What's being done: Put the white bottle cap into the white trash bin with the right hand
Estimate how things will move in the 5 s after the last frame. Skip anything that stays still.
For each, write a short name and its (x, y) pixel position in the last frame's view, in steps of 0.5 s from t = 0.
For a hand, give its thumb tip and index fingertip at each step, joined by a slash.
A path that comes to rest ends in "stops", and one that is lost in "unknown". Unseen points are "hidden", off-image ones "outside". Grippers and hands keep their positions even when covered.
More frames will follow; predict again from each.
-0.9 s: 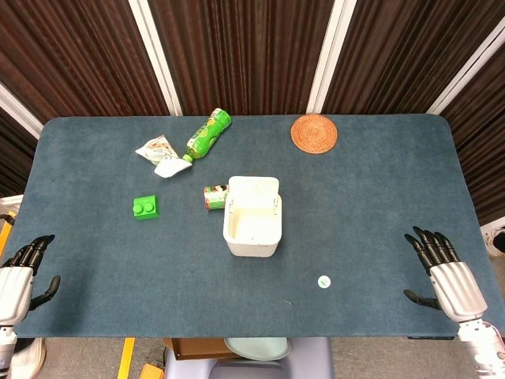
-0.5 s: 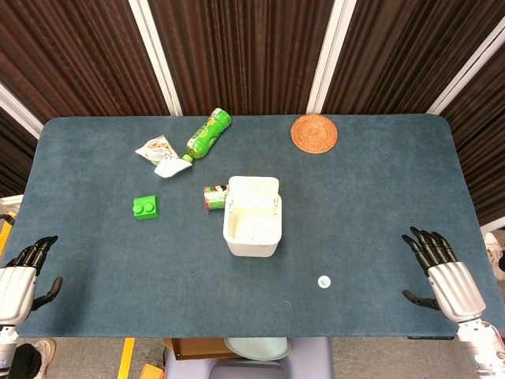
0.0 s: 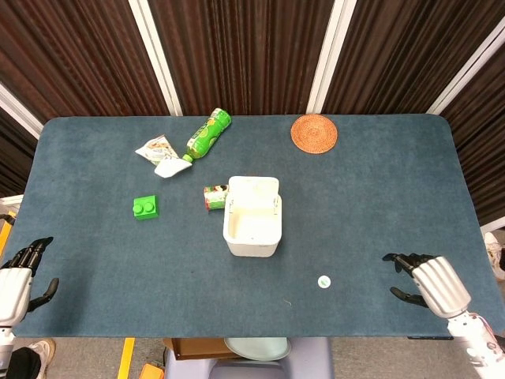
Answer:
white bottle cap: (324, 282) (324, 282) (324, 282) (324, 282) (325, 282) (327, 281) (326, 273) (312, 250) (281, 232) (259, 236) hidden
left robot hand: (56, 280)/(52, 238) (52, 278)/(48, 238) (49, 278)/(44, 238) (44, 277)/(39, 238) (43, 277)/(38, 238) (43, 277)/(38, 238) (45, 278)/(40, 239) (48, 279)/(44, 241) (49, 279)/(45, 242) (49, 279)/(46, 242) (53, 280)/(50, 244)
right robot hand: (391, 289)/(383, 258) (365, 290)/(353, 268) (345, 288)/(332, 268) (332, 291)/(320, 273) (329, 290)/(318, 274) (331, 289)/(322, 273) (330, 281)/(323, 266) (315, 257)/(309, 241) (289, 236)/(279, 211) (291, 235)/(274, 195) (350, 248)/(342, 202)

